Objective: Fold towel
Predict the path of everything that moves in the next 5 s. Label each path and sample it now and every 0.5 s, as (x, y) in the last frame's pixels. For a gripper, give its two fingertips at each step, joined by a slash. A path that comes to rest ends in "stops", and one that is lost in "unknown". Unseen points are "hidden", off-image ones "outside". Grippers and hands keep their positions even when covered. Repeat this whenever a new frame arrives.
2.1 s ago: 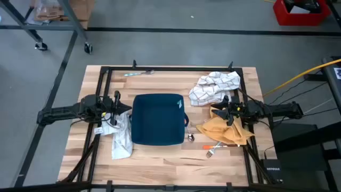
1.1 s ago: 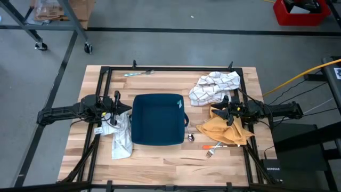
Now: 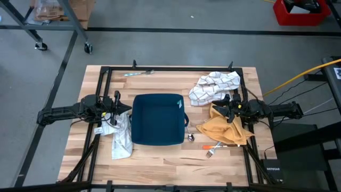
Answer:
white checkered towel: (214, 88) (214, 88) (214, 88) (214, 88) (214, 88) (214, 88) (214, 88) (214, 88) (214, 88) (205, 85) (195, 83)
robot's left gripper: (133, 109)/(133, 109) (133, 106)/(133, 106) (131, 103)/(131, 103) (132, 104)/(132, 104) (133, 105)/(133, 105) (133, 105)/(133, 105) (133, 105)/(133, 105) (133, 105)/(133, 105) (133, 105)/(133, 105) (132, 105)/(132, 105) (123, 97)/(123, 97)
robot's right gripper: (212, 107)/(212, 103) (219, 91)/(222, 86) (209, 98)/(213, 92) (203, 107)/(205, 101) (201, 108)/(202, 103) (193, 109)/(194, 103) (193, 105)/(195, 99) (194, 104)/(194, 103) (194, 98)/(194, 98) (193, 90)/(193, 90) (187, 69)/(187, 69)

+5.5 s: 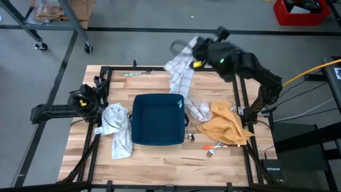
white checkered towel: (185, 80) (189, 81) (189, 87) (188, 95) (188, 96) (188, 97) (188, 97) (187, 91) (184, 71) (190, 58) (190, 64)
robot's left gripper: (112, 81)/(112, 81) (133, 84)/(134, 85) (148, 64)/(151, 69) (168, 67)/(168, 74) (177, 78)/(176, 85) (179, 88)/(176, 95) (175, 83)/(174, 86) (171, 75)/(171, 76) (170, 47)/(170, 47) (173, 38)/(173, 38) (178, 59)/(178, 59)
robot's right gripper: (199, 36)/(199, 36) (196, 29)/(196, 29) (186, 48)/(186, 48) (182, 77)/(182, 77) (177, 83)/(177, 83) (171, 87)/(171, 87) (173, 86)/(173, 86) (180, 78)/(180, 78) (209, 35)/(209, 35) (230, 15)/(231, 15) (228, 20)/(228, 20)

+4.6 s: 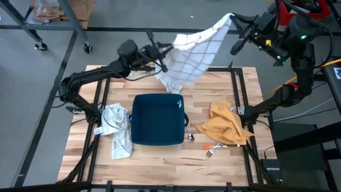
white checkered towel: (191, 55) (190, 66) (193, 70) (194, 73) (188, 69) (187, 69) (179, 70) (182, 73) stops
robot's left gripper: (176, 44)/(176, 44) (178, 58)/(178, 58) (171, 43)/(175, 49) (188, 91)/(190, 95) (199, 92)/(202, 95) (186, 71)/(190, 73) (182, 58)/(185, 59) (190, 89)/(190, 90) (186, 90)/(187, 91) (191, 100)/(191, 104) (188, 87)/(192, 91)
robot's right gripper: (231, 15)/(231, 14) (226, 23)/(226, 23) (222, 26)/(222, 26) (208, 28)/(208, 28) (195, 32)/(195, 32) (192, 34)/(192, 34) (189, 37)/(190, 37) (192, 37)/(192, 37) (195, 37)/(195, 37) (194, 31)/(194, 31) (194, 32)/(194, 31)

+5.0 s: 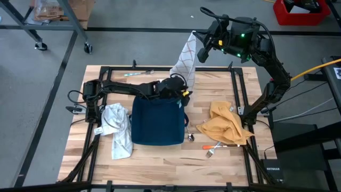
white checkered towel: (182, 73) (182, 73) (182, 73) (182, 72) (182, 72) (182, 70) (182, 68) (182, 66) (182, 65) (186, 61) (191, 53)
robot's left gripper: (188, 87)/(192, 91) (185, 93)/(189, 96) (183, 94)/(188, 97) (182, 92)/(186, 95) (181, 93)/(186, 96) (185, 89)/(189, 92) (184, 88)/(189, 91) (181, 90)/(186, 94) (183, 92)/(185, 94) (184, 91)/(184, 91) (166, 49)/(166, 49)
robot's right gripper: (194, 32)/(194, 31) (194, 32)/(194, 31) (194, 32)/(194, 31) (194, 32)/(194, 31) (194, 32)/(194, 31) (193, 29)/(193, 29) (193, 22)/(193, 21) (194, 18)/(194, 18) (194, 20)/(194, 20) (199, 14)/(199, 14) outside

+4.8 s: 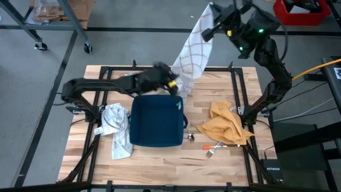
white checkered towel: (192, 55) (189, 50) (188, 46) (190, 46) (187, 51) (187, 57) (186, 58) (185, 55) (183, 55) (183, 69) (182, 76)
robot's left gripper: (178, 73)/(178, 73) (143, 11)/(143, 11) outside outside (130, 10)/(130, 10) (136, 12)/(136, 12) (146, 7)/(146, 7) (149, 3)/(149, 3) (154, 18)/(154, 18) (157, 55)/(157, 55) (153, 77)/(153, 77)
robot's right gripper: (212, 3)/(212, 3) outside outside outside outside outside outside outside (228, 6)/(228, 5) (222, 41)/(223, 41) (208, 52)/(208, 52)

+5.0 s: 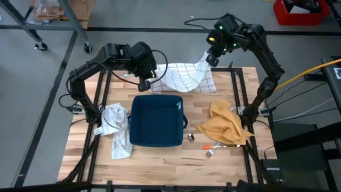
white checkered towel: (182, 76) (183, 78) (187, 82) (184, 80) (182, 78) (181, 77) (181, 77) (180, 77) (180, 77) (183, 79) (188, 80)
robot's left gripper: (153, 77)/(153, 77) (152, 82)/(152, 82) (154, 88)/(154, 88) (155, 79)/(155, 79) (147, 65)/(147, 65) (149, 66)/(149, 66) (145, 60)/(145, 61) (138, 57)/(141, 59) (149, 68)/(150, 70) (151, 73)/(152, 75) (145, 79)/(146, 81)
robot's right gripper: (208, 52)/(208, 52) (218, 68)/(218, 68) (223, 86)/(223, 86) (219, 80)/(219, 80) (217, 67)/(218, 67) (213, 68)/(213, 68) (213, 63)/(214, 62) (214, 61)/(217, 58) (211, 77)/(213, 75) (211, 90)/(214, 87) (221, 99)/(224, 96)

